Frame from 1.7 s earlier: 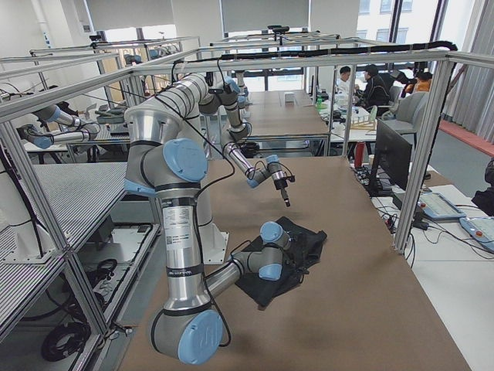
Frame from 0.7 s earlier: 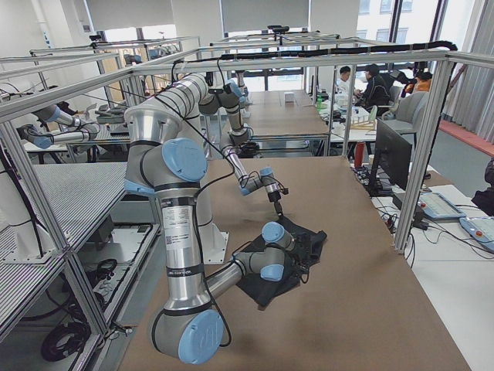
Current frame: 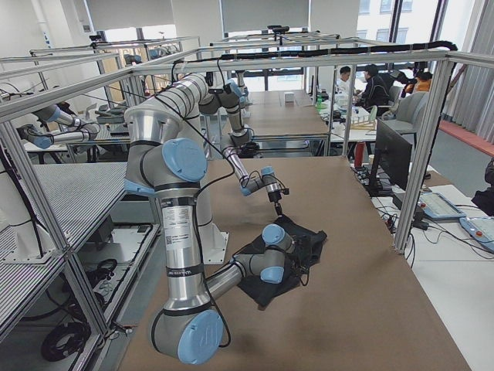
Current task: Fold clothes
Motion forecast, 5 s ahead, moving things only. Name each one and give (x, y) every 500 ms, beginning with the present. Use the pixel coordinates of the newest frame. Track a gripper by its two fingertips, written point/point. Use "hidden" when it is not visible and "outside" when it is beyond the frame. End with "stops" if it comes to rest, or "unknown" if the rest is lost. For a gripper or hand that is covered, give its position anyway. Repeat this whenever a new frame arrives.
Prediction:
black T-shirt: (277, 258) (283, 254) (289, 249) (299, 249) (308, 250) stops
left gripper: (293, 269)/(295, 267) (293, 269)/(295, 268) (293, 270)/(295, 268) (292, 269)/(295, 268) (292, 269)/(295, 267) (293, 264)/(296, 261) (294, 259)/(298, 256) (304, 258)/(309, 256) (314, 260)/(318, 257) (318, 261)/(322, 259) (314, 263)/(318, 260)
right gripper: (280, 218)/(283, 217) (293, 214)/(295, 212) (306, 209)/(308, 208) (323, 213)/(325, 211) (340, 218)/(343, 216) (344, 218)/(347, 216) (347, 217)/(351, 215) (343, 213)/(346, 211) (340, 209)/(344, 207) stops

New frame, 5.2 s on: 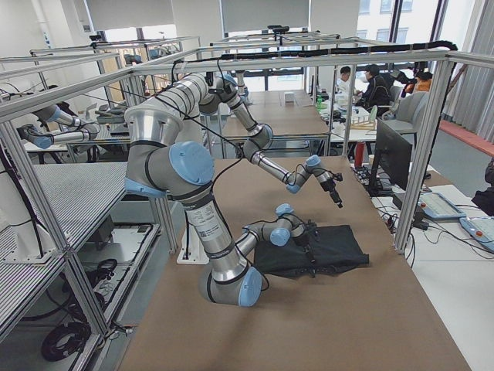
left gripper: (312, 264)/(316, 261) (313, 265)/(317, 263) (314, 266)/(318, 264) (316, 265)/(319, 264) (314, 264)/(317, 263) (315, 265)/(318, 263) (315, 265)/(318, 264) (320, 266)/(324, 264) (325, 267)/(329, 265) (326, 270)/(330, 268) (327, 273)/(330, 271)

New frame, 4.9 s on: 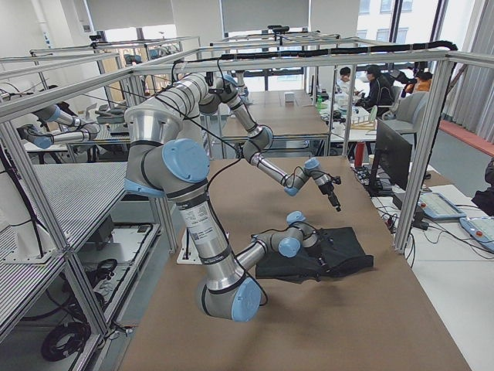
left gripper: (326, 273)/(330, 271) (328, 272)/(331, 271) (332, 278)/(336, 276) (337, 283)/(342, 281) (342, 288)/(347, 286) (336, 271)/(341, 270) (332, 266)/(337, 264) (332, 272)/(335, 270) (331, 275)/(334, 274) (327, 267)/(331, 265) (322, 262)/(327, 261)

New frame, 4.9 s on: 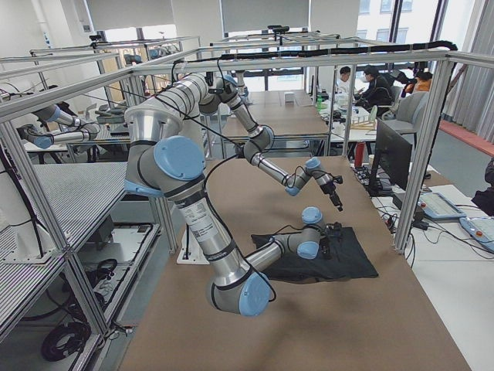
left gripper: (325, 260)/(330, 258) (314, 270)/(318, 268) (303, 279)/(307, 277) (296, 273)/(300, 271) (288, 267)/(293, 266) (277, 272)/(281, 270) (263, 280)/(267, 278) (260, 280)/(264, 279) (259, 279)/(262, 278) (259, 278)/(261, 277) (261, 276)/(264, 275)
right gripper: (340, 212)/(343, 209) (340, 211)/(343, 209) (340, 211)/(343, 209) (340, 211)/(343, 209) (340, 211)/(343, 209) (339, 211)/(342, 209) (339, 211)/(342, 209) (339, 211)/(342, 209) (338, 210)/(341, 209) (336, 210)/(340, 208) (328, 209)/(332, 207)

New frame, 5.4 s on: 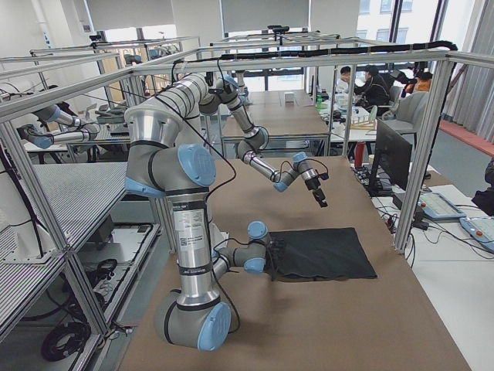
black T-shirt: (313, 255) (313, 255) (313, 254) (313, 254) (313, 254) (313, 254) (313, 254) (306, 253) (300, 252) stops
left gripper: (263, 274)/(266, 274) (264, 271)/(267, 270) (264, 270)/(267, 269) (264, 270)/(266, 269) (264, 270)/(266, 269) (264, 270)/(266, 269) (263, 270)/(266, 269) (252, 264)/(255, 264) (245, 261)/(247, 260) (243, 259)/(246, 258) (254, 259)/(256, 258)
right gripper: (322, 208)/(327, 206) (296, 214)/(301, 212) (276, 218)/(281, 216) (260, 222)/(266, 219) (256, 224)/(261, 222) (252, 227)/(257, 226) (252, 226)/(254, 225) (253, 219)/(255, 218) (255, 213)/(257, 212) (260, 210)/(263, 209) (275, 207)/(277, 207)

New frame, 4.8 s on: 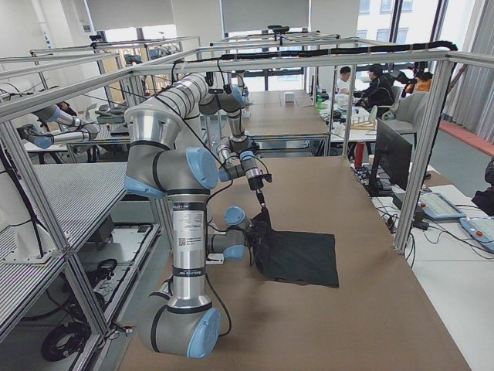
black T-shirt: (294, 254) (301, 255) (304, 256) (307, 256) (308, 257) stops
left gripper: (242, 258)/(245, 257) (267, 260)/(269, 259) (281, 262)/(283, 261) (292, 264)/(295, 263) (300, 264)/(303, 263) (304, 261)/(308, 259) (309, 258)/(313, 256) (316, 262)/(320, 260) (325, 271)/(330, 269) (334, 280)/(339, 279) (361, 293)/(366, 292)
right gripper: (263, 208)/(266, 207) (287, 207)/(289, 206) (300, 209)/(302, 208) (311, 212)/(313, 211) (318, 213)/(321, 212) (321, 210)/(325, 209) (324, 208)/(329, 206) stops

